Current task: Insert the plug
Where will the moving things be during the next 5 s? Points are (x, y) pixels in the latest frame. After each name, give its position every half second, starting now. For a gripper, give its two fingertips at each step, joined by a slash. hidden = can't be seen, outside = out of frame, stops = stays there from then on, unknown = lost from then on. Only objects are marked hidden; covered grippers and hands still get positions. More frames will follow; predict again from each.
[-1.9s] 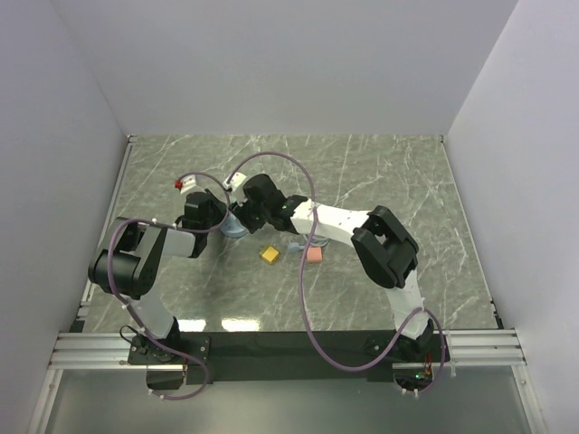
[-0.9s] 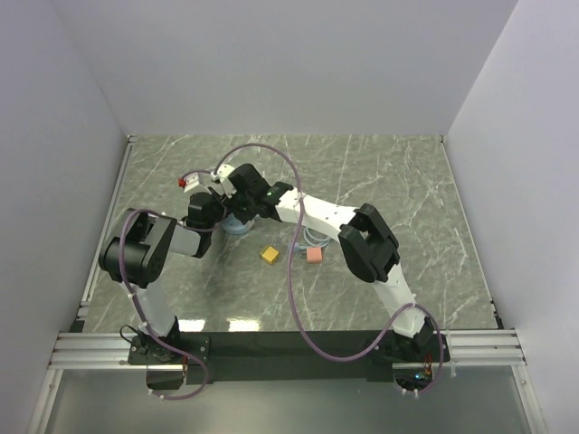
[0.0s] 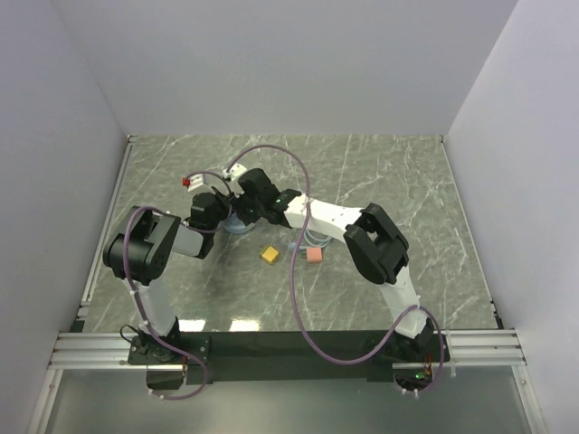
round blue power socket: (238, 221) (238, 221) (238, 222) (243, 226) (262, 221) (269, 220) (274, 220) stops
coiled light blue cord: (313, 235) (313, 235) (313, 236) (315, 240) (328, 251) (331, 254) stops
robot's left gripper: (230, 200)/(232, 199) (230, 200)/(230, 199) (229, 200)/(229, 199) (233, 209)/(239, 207) (232, 211)/(240, 208) (230, 215)/(245, 211) (229, 209)/(245, 204) (229, 213)/(245, 210) (240, 223)/(256, 222) (245, 225)/(260, 225) (248, 234)/(262, 234)
robot's right gripper: (239, 218)/(245, 213) (238, 219)/(245, 213) (239, 222)/(246, 216) (246, 227)/(253, 222) (269, 222)/(277, 219) (278, 226)/(293, 220) (283, 225)/(308, 213) (297, 249)/(322, 240) (268, 267)/(289, 253) (263, 268)/(282, 251) (266, 261)/(278, 250)

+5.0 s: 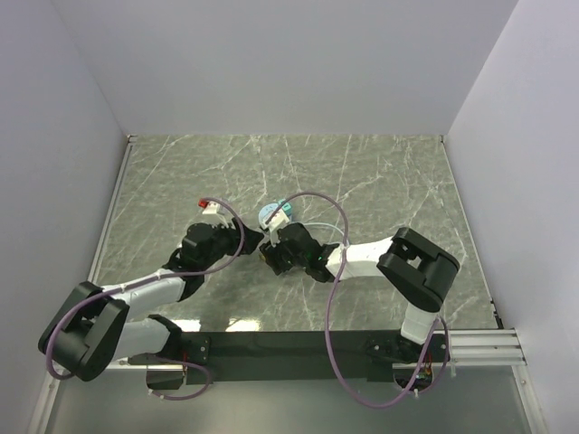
yellow plug: (269, 255) (269, 255) (274, 252) (277, 250) (276, 252) (275, 251) (275, 234) (281, 228) (292, 228) (295, 228) (300, 225)
robot's left gripper: (248, 234)/(262, 234) (249, 240)/(263, 241) (260, 245)/(272, 248) (267, 248)/(275, 252) (270, 249)/(273, 250) (269, 242)/(271, 244) (268, 222)/(269, 224) (278, 221)/(279, 223) (289, 219)/(289, 221) (291, 222)/(292, 225) (294, 222)/(296, 227)
robot's right gripper: (266, 261)/(278, 250) (271, 261)/(280, 251) (275, 258)/(284, 247) (274, 262)/(283, 250) (273, 263)/(281, 251) (274, 257)/(295, 234) (284, 242)/(297, 222) (285, 238)/(293, 224) (285, 239)/(292, 226) (291, 236)/(295, 229) (298, 230)/(301, 224)

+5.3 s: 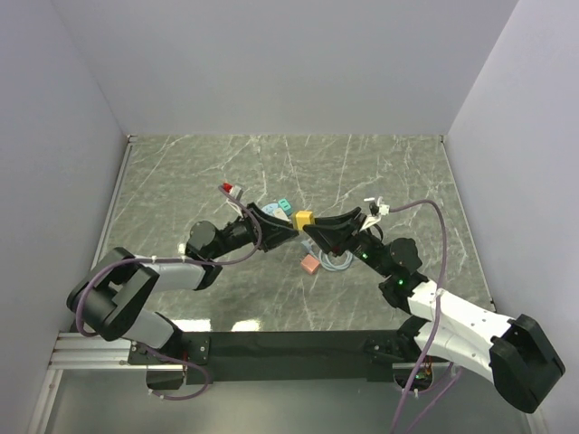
round blue power socket: (274, 220) (274, 220) (274, 220) (275, 221) (281, 225) (289, 232) (295, 240) stops
yellow plug: (305, 220) (309, 215) (309, 217) (311, 223) (314, 228) (308, 231) (296, 238) stops
coiled light blue cord: (333, 255) (333, 255) (333, 255) (333, 255) (335, 255) (340, 256) (345, 257) stops
robot's left gripper: (294, 225)/(298, 231) (258, 205)/(267, 209) (250, 183)/(267, 182) (259, 201)/(275, 200) (262, 210)/(277, 209) (280, 225)/(283, 224) (282, 229)/(285, 229) stops
robot's right gripper: (305, 224)/(309, 219) (308, 218)/(314, 214) (309, 220)/(315, 216) (310, 227)/(316, 224) (312, 232)/(319, 230) (302, 227)/(310, 222) (292, 240)/(298, 234) stops

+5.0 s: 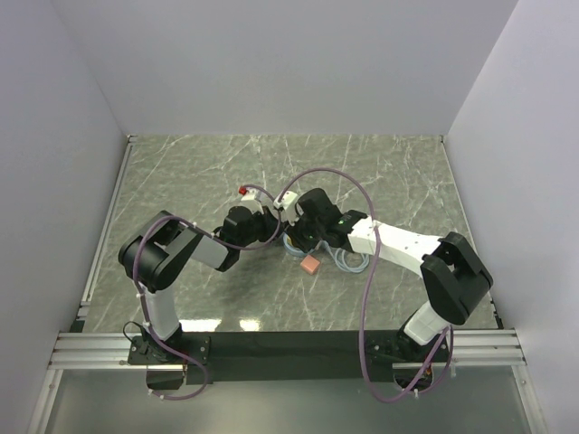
round blue power socket: (299, 241) (298, 240) (297, 240) (292, 240) (290, 241) (286, 242) (282, 242) (278, 240) (272, 237) (268, 235) (268, 235)
yellow plug: (294, 240) (292, 239) (290, 239) (284, 238) (281, 238) (277, 238) (273, 237) (269, 236) (263, 233) hidden hidden
coiled light blue cord: (349, 258) (349, 258) (349, 258) (349, 259) (349, 260) (348, 260) (346, 260) (344, 260) (341, 259) (337, 256) (337, 256)
robot's left gripper: (285, 226)/(287, 226) (284, 226)/(285, 226) (283, 227)/(284, 227) (280, 225)/(281, 226) (279, 225)/(280, 225) (276, 225)/(277, 225) (272, 224)/(273, 224) (267, 223)/(268, 223) (259, 225)/(260, 225) (255, 220)/(256, 220) (255, 221)/(256, 221)
robot's right gripper: (293, 244)/(298, 238) (291, 244)/(296, 237) (289, 244)/(295, 238) (282, 245)/(288, 239) (281, 246)/(287, 241) (275, 250)/(282, 245) (272, 250)/(279, 246) (267, 249)/(275, 246) (261, 247)/(269, 243) (255, 245)/(263, 242) (254, 245)/(263, 242)

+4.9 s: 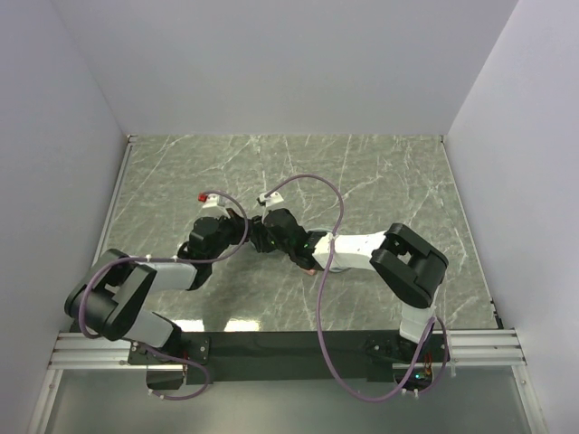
round blue power socket: (268, 235) (268, 235) (268, 235) (268, 235) (271, 236) (273, 239) (277, 245) (281, 255) (285, 271) (284, 278) (280, 282)
yellow plug: hidden hidden hidden hidden hidden hidden hidden hidden (281, 273) (279, 281) (275, 285)
coiled light blue cord: (337, 256) (337, 256) (337, 256) (337, 256) (337, 256) (338, 258) (341, 265) (344, 270) stops
robot's left gripper: (255, 222)/(255, 222) (254, 223)/(255, 223) (255, 221)/(255, 221) (255, 218)/(255, 218) (254, 217)/(254, 217) (252, 216)/(252, 216) (248, 216)/(250, 215) (255, 234)/(268, 233) (261, 243)/(275, 243) (266, 247)/(277, 247) (267, 248)/(274, 249)
robot's right gripper: (254, 245)/(263, 242) (254, 245)/(263, 242) (254, 246)/(262, 242) (254, 246)/(262, 242) (253, 246)/(261, 242) (254, 246)/(262, 243) (255, 245)/(263, 243) (263, 263)/(279, 256) (265, 280)/(284, 269) (261, 291)/(280, 277) (261, 297)/(281, 281)

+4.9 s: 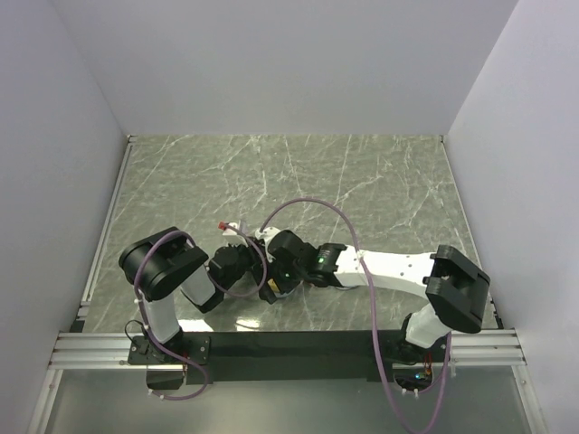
round blue power socket: (280, 282) (280, 282) (279, 281) (280, 281) (280, 281) (279, 280) (275, 280) (273, 281) (269, 285) (261, 280) (267, 260)
yellow plug: (275, 285) (275, 284) (276, 284) (277, 284) (278, 284) (273, 283) (267, 283) (263, 282) (260, 283) (251, 277) (257, 255)
pink plug: hidden hidden (310, 278) hidden hidden (313, 279) (311, 284) (310, 287) hidden (299, 309) (299, 309)
coiled light blue cord: (346, 275) hidden hidden (346, 275) (346, 275) hidden (346, 280) (346, 282) hidden (332, 305) (332, 302)
robot's left gripper: (267, 248)/(275, 249) (265, 250)/(273, 251) (264, 252)/(272, 253) (263, 254)/(271, 254) (263, 254)/(271, 255) (264, 252)/(272, 252) (265, 250)/(273, 251) (265, 251)/(273, 251) (266, 251)/(274, 252) (257, 249)/(269, 249) (239, 236)/(257, 234)
robot's right gripper: (260, 297)/(281, 280) (261, 293)/(282, 277) (265, 276)/(283, 263) (289, 274)/(309, 262) (287, 274)/(304, 262) (284, 275)/(296, 265) (275, 277)/(283, 269) (274, 279)/(282, 272) (271, 287)/(280, 282) (260, 287)/(271, 283) (269, 252)/(279, 250)

